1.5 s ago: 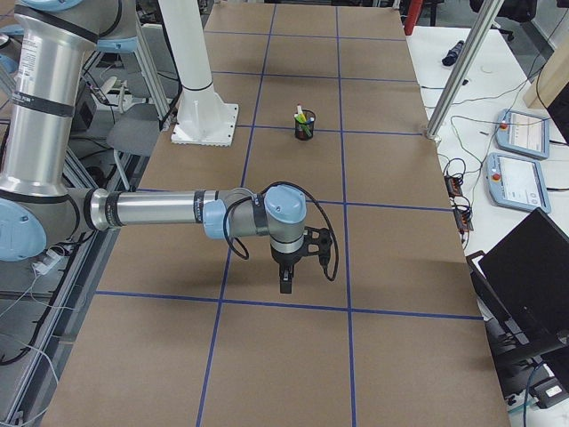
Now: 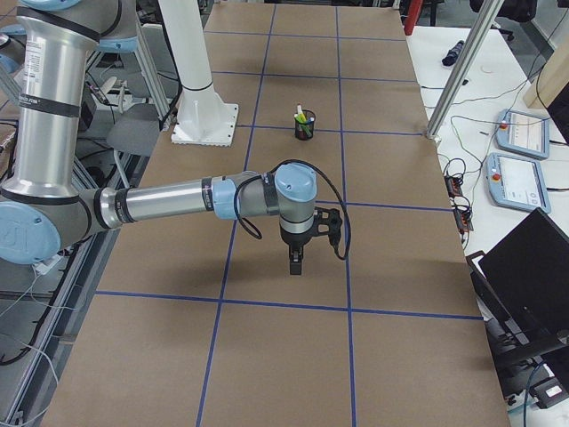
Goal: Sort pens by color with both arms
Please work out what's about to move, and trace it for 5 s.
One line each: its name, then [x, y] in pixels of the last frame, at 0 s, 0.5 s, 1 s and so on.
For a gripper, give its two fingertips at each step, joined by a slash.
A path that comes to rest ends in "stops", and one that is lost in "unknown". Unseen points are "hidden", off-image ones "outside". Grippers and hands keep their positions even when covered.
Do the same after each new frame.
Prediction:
robot's right gripper: [297, 242]/[296, 271] [302, 239]/[301, 268] [303, 238]/[300, 268] [304, 233]/[299, 262] [317, 215]/[309, 242] [326, 197]/[318, 222] [333, 157]/[325, 181] [325, 133]/[320, 155] [328, 126]/[324, 147] [335, 120]/[328, 140] [326, 115]/[320, 135]

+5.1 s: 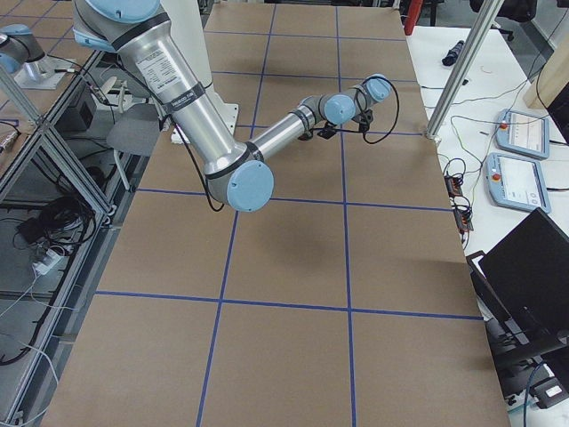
robot's right gripper: [324, 114]/[319, 134] [320, 114]/[318, 134] [318, 109]/[318, 129] [319, 110]/[319, 130] [316, 106]/[317, 126] [315, 107]/[318, 127] [314, 109]/[316, 125] [312, 110]/[313, 125] [311, 113]/[312, 123] stops

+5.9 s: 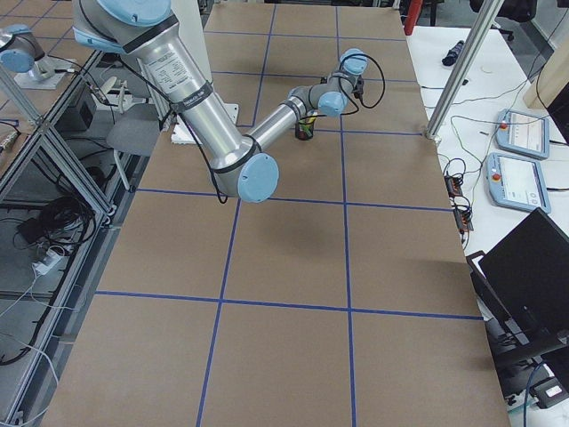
blue marker: hidden hidden hidden [372, 109] [375, 122] [378, 135] [382, 142] [386, 142] [386, 146] [382, 152] [378, 151]
robot's right gripper: [319, 102]/[319, 106] [332, 96]/[333, 101] [354, 92]/[355, 97] [369, 101]/[369, 105] [367, 114]/[367, 118] [372, 132]/[372, 134] [372, 130]/[372, 133] [376, 131]/[377, 134] [382, 136]/[382, 139] [378, 133]/[379, 140] [372, 113]/[375, 130]

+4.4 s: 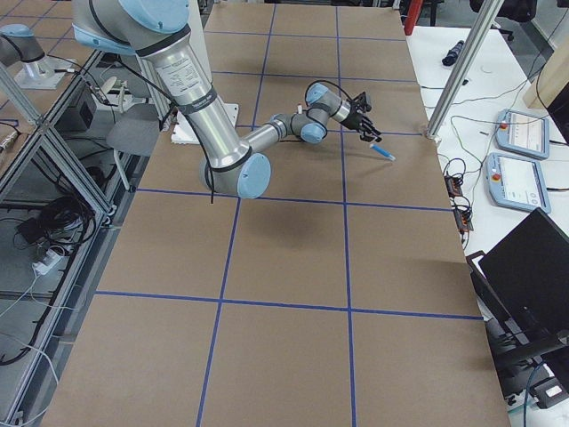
robot's left gripper: outside outside outside outside [332, 1]/[324, 3] [323, 31]/[310, 32] [310, 53]/[297, 55] [302, 70]/[290, 73] [301, 85]/[288, 88] [302, 94]/[290, 97] [303, 100]/[292, 103]
robot's right gripper: [379, 134]/[380, 140] [372, 116]/[374, 132] [380, 108]/[384, 127] [396, 123]/[399, 146] [401, 147]/[403, 172] [393, 168]/[394, 195] [380, 184]/[384, 209] [363, 163]/[367, 186] [357, 158]/[361, 181] stops

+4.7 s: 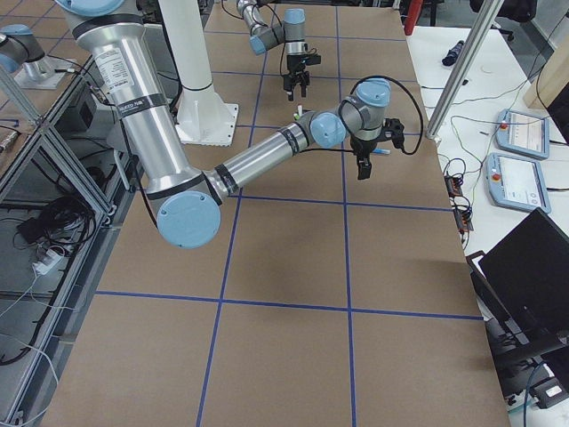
white marker with red cap: [302, 121] [302, 121] [302, 121] [303, 120] [303, 119] [303, 118] [303, 114] [307, 107] [311, 99] [315, 91] [334, 85]
robot's left gripper: [303, 97]/[291, 100] [303, 101]/[293, 105] [303, 104]/[294, 107] [303, 106]/[296, 109] [303, 107]/[296, 109] [301, 108]/[298, 109] [300, 106]/[298, 107] [304, 97]/[302, 97] [312, 84]/[310, 85] [313, 78]/[310, 79] [329, 73]/[328, 73]

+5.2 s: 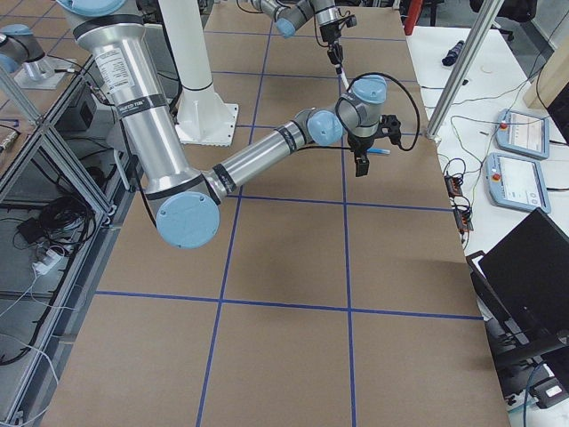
white marker with red cap: [344, 82] hidden hidden hidden hidden hidden hidden hidden hidden [365, 133] [365, 133]
robot's left gripper: [341, 73]/[340, 73] [355, 83]/[355, 84] [357, 104]/[357, 106] [363, 114]/[363, 116] [365, 115]/[365, 117] [364, 115]/[364, 118] [362, 108]/[364, 118] [369, 88]/[370, 98] [371, 60]/[373, 68] [366, 44]/[367, 50] [361, 40]/[362, 46]
robot's right gripper: [354, 152]/[358, 175] [354, 151]/[359, 174] [355, 151]/[360, 174] [357, 150]/[362, 173] [357, 150]/[362, 173] [357, 150]/[362, 173] [357, 150]/[362, 173] [360, 144]/[366, 167] [363, 133]/[368, 156] [361, 118]/[364, 140] [354, 102]/[355, 122]

